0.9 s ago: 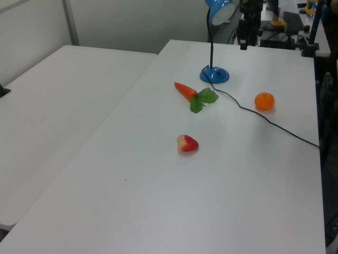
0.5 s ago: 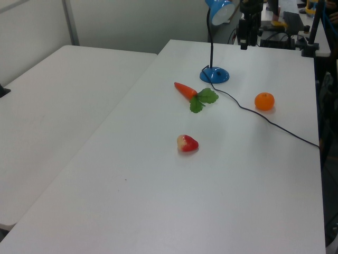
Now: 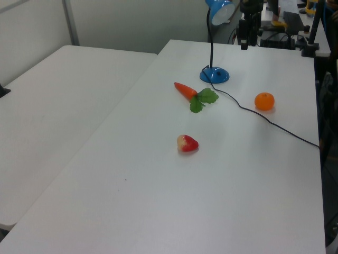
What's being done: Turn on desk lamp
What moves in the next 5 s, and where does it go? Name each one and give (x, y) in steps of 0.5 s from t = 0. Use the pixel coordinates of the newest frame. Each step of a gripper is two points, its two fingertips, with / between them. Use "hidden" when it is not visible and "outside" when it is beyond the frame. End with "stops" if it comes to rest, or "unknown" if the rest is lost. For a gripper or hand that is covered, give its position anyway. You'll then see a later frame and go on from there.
gripper: (253, 42)/(245, 49) (250, 46)/(248, 48) (243, 42)/(243, 42) (236, 48)/(236, 48) (237, 48)/(237, 48) (233, 54)/(233, 54) (228, 61)/(228, 61) (224, 62)/(224, 62) (222, 66)/(222, 66) (221, 69)/(221, 69) (218, 70)/(218, 70)

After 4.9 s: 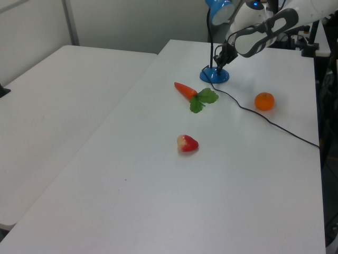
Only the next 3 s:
gripper: (219, 70)/(218, 70) (218, 71)/(218, 71) (217, 71)/(217, 71) (217, 70)/(217, 70) (219, 62)/(219, 63) (234, 61)/(230, 63) (247, 52)/(238, 60)

